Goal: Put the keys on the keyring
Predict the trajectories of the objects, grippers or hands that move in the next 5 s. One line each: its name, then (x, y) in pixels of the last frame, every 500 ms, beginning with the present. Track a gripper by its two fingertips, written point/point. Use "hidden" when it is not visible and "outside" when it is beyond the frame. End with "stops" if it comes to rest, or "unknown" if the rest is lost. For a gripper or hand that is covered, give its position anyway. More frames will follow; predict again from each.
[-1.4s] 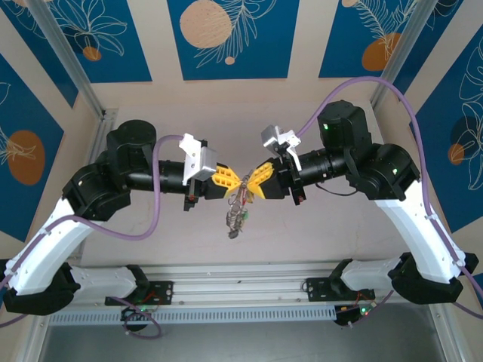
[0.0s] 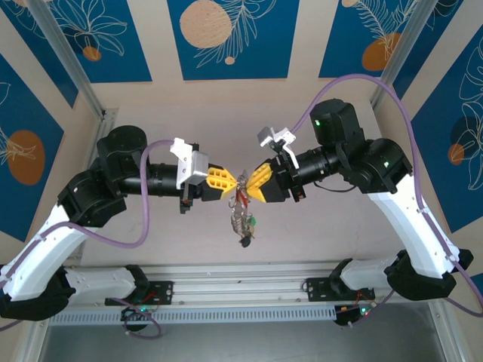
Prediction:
metal keyring plate with tagged keys: (241, 209) (233, 209) (235, 205) (234, 206) (236, 214) (254, 198) (260, 199) (263, 200) (258, 198) (254, 196) (254, 195)
robot's left gripper: (235, 184)/(235, 185) (231, 182)/(231, 182) (237, 177)/(237, 177) (229, 179)/(229, 179) (239, 192)/(239, 192) (274, 172)/(274, 172) (275, 172)/(285, 178) (265, 181)/(276, 186) (252, 190)/(264, 195) (240, 182)/(251, 189) (232, 183)/(245, 192)
robot's right gripper: (249, 185)/(249, 181) (271, 192)/(273, 176) (253, 189)/(263, 164) (264, 183)/(283, 162) (287, 173)/(309, 158) (292, 169)/(316, 157) (299, 167)/(324, 158) stops

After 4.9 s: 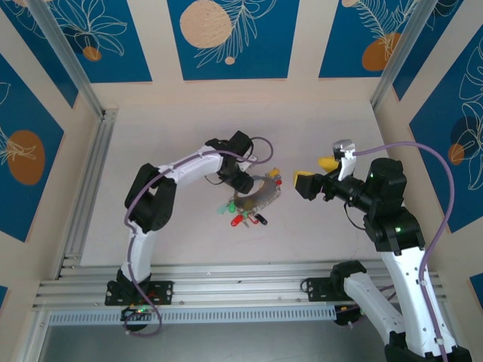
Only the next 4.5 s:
metal keyring plate with tagged keys: (254, 195) (254, 195) (248, 194) (240, 195) stops
robot's left gripper: (233, 182)/(245, 190) (229, 187)/(239, 194) (232, 191)/(233, 192) (226, 171)/(226, 171) (210, 179)/(226, 191) (145, 179)/(174, 182) (131, 181)/(159, 180) (138, 176)/(164, 175) stops
robot's right gripper: (300, 166)/(325, 158) (301, 167)/(326, 159) (302, 167)/(327, 160) (303, 167)/(328, 160) (307, 169)/(332, 164) (319, 175)/(345, 180) (316, 173)/(340, 176) (310, 170)/(333, 172) stops

